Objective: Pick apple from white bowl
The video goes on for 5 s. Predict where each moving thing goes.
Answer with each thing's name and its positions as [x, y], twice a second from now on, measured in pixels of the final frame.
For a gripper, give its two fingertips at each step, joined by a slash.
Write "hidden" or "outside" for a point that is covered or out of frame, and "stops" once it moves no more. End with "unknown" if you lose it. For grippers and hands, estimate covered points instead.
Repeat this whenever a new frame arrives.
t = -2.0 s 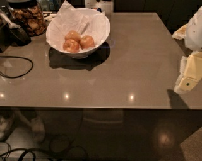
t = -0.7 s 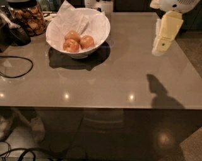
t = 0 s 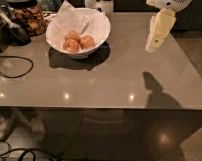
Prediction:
robot gripper: [150, 50]/[147, 3] [138, 40]/[136, 0] [129, 33]/[127, 0] [123, 29]/[121, 0] [117, 26]/[115, 0] [111, 23]/[110, 0] [107, 20]/[105, 0] [102, 18]/[100, 0] [99, 21]/[96, 0] [95, 25]/[92, 1] [92, 29]/[87, 3]

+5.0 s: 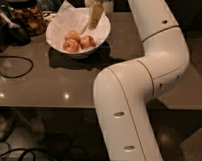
robot gripper: [92, 29]/[87, 3] [89, 31]/[84, 6] [88, 34]/[83, 10] [88, 37]/[83, 13] [87, 39]/[83, 16] [87, 41]/[83, 20] [87, 43]/[83, 22] [89, 44]/[84, 23] [90, 45]/[85, 25] [92, 46]/[87, 26] [92, 46]/[87, 27]

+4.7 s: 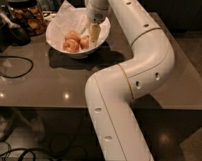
robot gripper: [92, 46]/[87, 26] [92, 46]/[87, 27] [92, 47]/[87, 27] [92, 47]/[87, 28] [92, 46]/[87, 30] [91, 46]/[87, 32] [91, 46]/[87, 32] [92, 46]/[87, 30] [93, 46]/[87, 25] [91, 46]/[86, 22] [84, 47]/[81, 22]

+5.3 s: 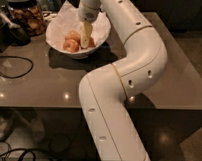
red-yellow apple: [87, 43] [87, 43] [87, 43] [87, 43] [87, 43] [87, 42] [87, 42] [87, 42] [86, 42] [84, 41] [83, 40]
red-yellow apple: [73, 37] [73, 37] [73, 37] [73, 37] [73, 37] [73, 37] [73, 37] [72, 38] [71, 38] [70, 38] [68, 37]
robot gripper: [84, 47]/[82, 23] [86, 48]/[84, 25] [88, 50]/[86, 29] [87, 51]/[87, 31] [86, 52]/[86, 33] [85, 52]/[86, 34] [85, 51]/[86, 35] [85, 51]/[85, 36] [84, 51]/[84, 36] [82, 49]/[82, 36] [81, 48]/[81, 35]

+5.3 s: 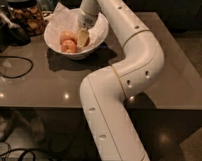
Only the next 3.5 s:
red-yellow apple: [82, 40] [80, 37] [79, 35] [78, 33] [76, 27] [74, 22] [72, 22] [70, 22]
red-yellow apple: [68, 37] [69, 38] [71, 39] stops
robot gripper: [80, 47]/[80, 34] [78, 45]/[78, 32] [77, 43]/[76, 30] [76, 42]/[75, 27] [74, 37]/[72, 21] [72, 32]/[70, 16] [70, 33]/[68, 16] [67, 33]/[66, 16]

